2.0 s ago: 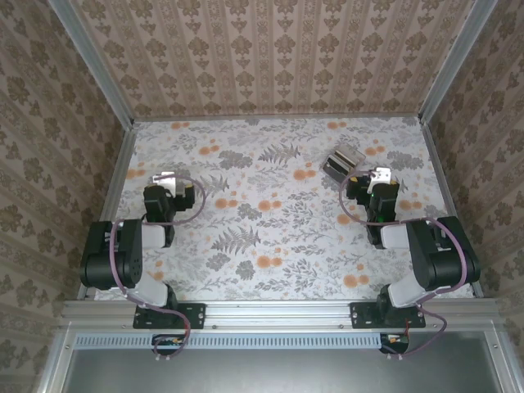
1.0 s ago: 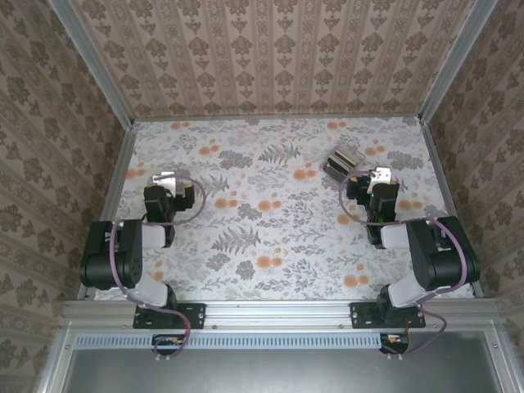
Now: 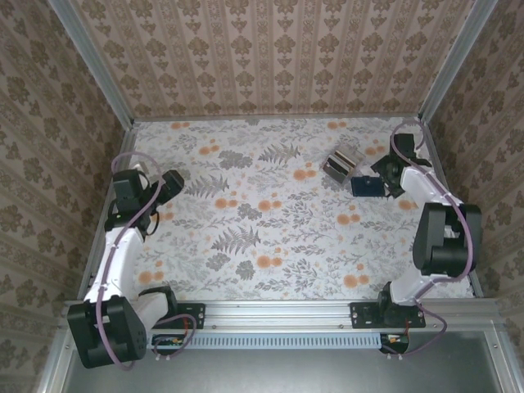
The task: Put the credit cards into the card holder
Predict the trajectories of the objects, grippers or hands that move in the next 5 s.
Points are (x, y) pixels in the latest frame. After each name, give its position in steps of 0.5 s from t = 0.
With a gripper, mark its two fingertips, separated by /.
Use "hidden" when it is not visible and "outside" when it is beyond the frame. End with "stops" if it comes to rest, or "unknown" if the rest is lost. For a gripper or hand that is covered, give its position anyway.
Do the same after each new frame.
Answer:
navy blue card holder: (368, 187) (367, 189) (360, 204) (355, 213) (353, 210) (347, 204) (323, 196) (291, 173) (275, 169) (272, 184) (276, 184)
robot's left gripper: (155, 193)/(177, 178) (170, 198)/(192, 185) (181, 199)/(204, 187) (209, 208)/(232, 200) (228, 201)/(250, 199) (234, 204)/(256, 204) (244, 198)/(263, 197) (259, 190)/(271, 186) (268, 178)/(269, 178) (263, 195)/(264, 195) (271, 214)/(272, 215)
robot's right gripper: (380, 170)/(393, 187) (371, 175)/(389, 186) (353, 203)/(372, 209) (310, 201)/(329, 205) (353, 213)/(363, 224) (352, 211)/(354, 214) (335, 199)/(336, 200) (301, 179)/(301, 179) (279, 173)/(280, 174) (291, 186)/(298, 180) (284, 199)/(285, 194)

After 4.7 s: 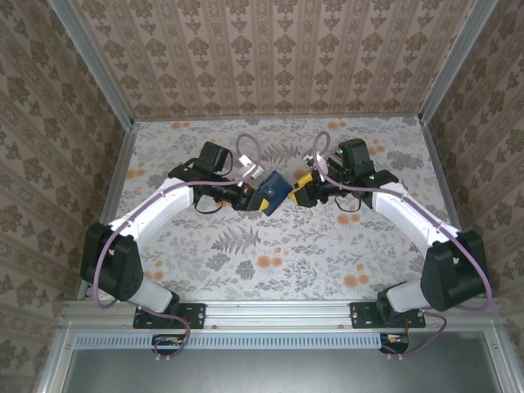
navy blue card holder: (274, 193) (278, 179) (281, 164) (286, 144) (291, 126) (284, 126) (275, 145) (272, 175) (272, 188) (271, 190) (277, 206)
robot's left gripper: (266, 204)/(267, 205) (271, 213)/(272, 215) (252, 181)/(259, 189) (268, 145)/(275, 147) (278, 139)/(284, 137) (280, 131)/(280, 131) (265, 150)/(265, 150) (264, 181)/(265, 180) (267, 188)/(268, 188) (265, 187)/(266, 187) (270, 211)/(271, 210)
robot's right gripper: (290, 196)/(295, 187) (285, 199)/(285, 198) (289, 173)/(290, 172) (299, 140)/(300, 141) (302, 130)/(302, 131) (297, 131)/(297, 133) (294, 182)/(307, 178) (279, 181)/(289, 177) (272, 189)/(280, 188) (284, 186)/(285, 186) (293, 205)/(294, 205)

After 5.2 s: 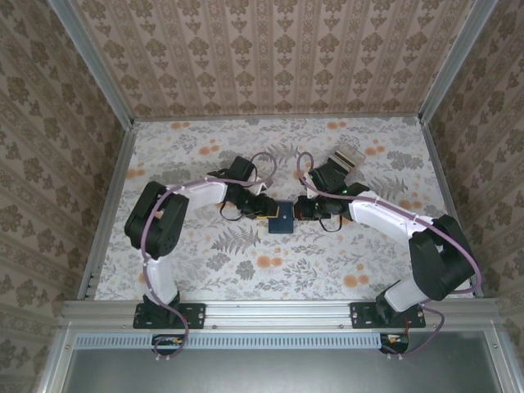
robot's left gripper: (271, 217)/(277, 216) (265, 210)/(276, 206) (265, 209)/(274, 203) (259, 209)/(269, 203) (263, 210)/(274, 204) (265, 211)/(265, 211) (263, 214)/(263, 214) stops
robot's right gripper: (295, 213)/(296, 213) (292, 208)/(292, 208) (288, 206)/(288, 206) (286, 204)/(286, 204) (283, 202)/(284, 202) (285, 208)/(292, 209) (295, 213)/(303, 215) (298, 222)/(309, 225) (293, 219)/(298, 220) (291, 215)/(293, 216) (293, 219)/(293, 219)

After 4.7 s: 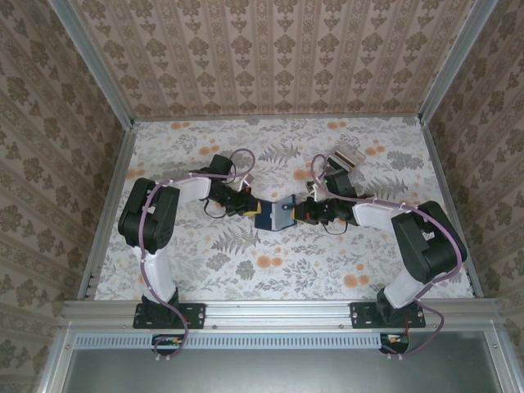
navy blue card holder: (275, 214) (279, 215) (283, 216) (283, 217) (280, 217) (279, 218) (278, 219) (279, 218) (281, 216) (285, 213) (295, 216)
robot's left gripper: (259, 212)/(259, 212) (259, 213)/(259, 213) (263, 214)/(263, 214) (266, 215)/(266, 215) (267, 214)/(276, 210) (272, 216)/(280, 214) (272, 219)/(273, 218) (264, 216)/(271, 214) (265, 215)/(273, 213) (272, 211)/(280, 209) (277, 209)/(284, 207)
robot's right gripper: (292, 216)/(293, 216) (293, 220)/(294, 220) (290, 223)/(294, 225) (288, 223)/(295, 225) (285, 222)/(292, 224) (282, 222)/(290, 225) (282, 221)/(290, 224) (287, 221)/(292, 223) (292, 218)/(295, 219) (298, 218)/(300, 218) (318, 219)/(320, 219)

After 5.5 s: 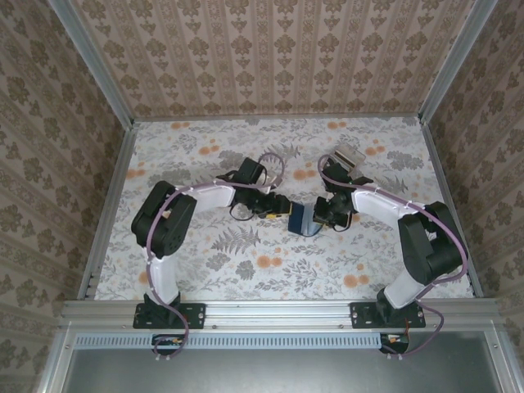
navy blue card holder: (305, 219) (305, 220) (309, 219) (316, 217) (319, 218) (321, 218) (320, 219) (318, 219) (312, 225) (301, 229) (296, 228)
clear plastic card box: (343, 163) (343, 163) (343, 163) (343, 163) (343, 163) (343, 163) (343, 163) (343, 163) (342, 164) (338, 165) (327, 174)
gold credit card: (346, 158) (346, 158) (346, 158) (346, 158) (346, 158) (346, 158) hidden hidden hidden hidden (331, 170)
robot's left gripper: (281, 215)/(290, 213) (285, 210)/(294, 208) (278, 215)/(284, 215) (276, 215)/(284, 214) (284, 205)/(295, 204) (292, 207)/(304, 206) (299, 211)/(310, 210) (300, 219)/(303, 219) (296, 225)/(296, 225) (284, 229)/(284, 229) (277, 228)/(277, 228)
robot's right gripper: (317, 222)/(319, 223) (307, 221)/(317, 224) (317, 223)/(329, 227) (321, 219)/(335, 225) (327, 218)/(342, 223) (330, 199)/(344, 202) (341, 177)/(356, 179) (342, 158)/(359, 155) (338, 159)/(353, 155) (333, 163)/(346, 160) (325, 170)/(336, 172)

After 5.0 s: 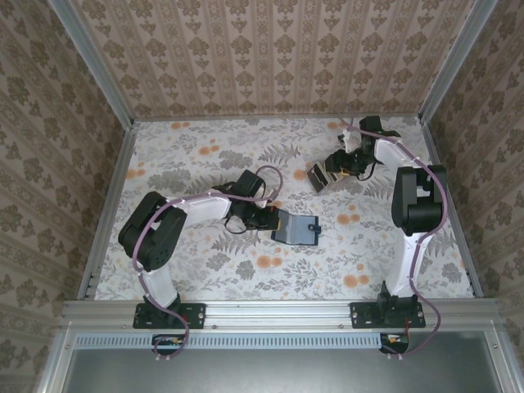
robot's right gripper: (325, 170)/(335, 172) (324, 168)/(333, 171) (322, 168)/(332, 169) (320, 167)/(333, 165) (319, 163)/(330, 162) (324, 162)/(329, 162) (325, 163)/(327, 163) (326, 162)/(326, 162) (331, 163)/(331, 163) (336, 160)/(336, 160) (332, 163)/(332, 163)

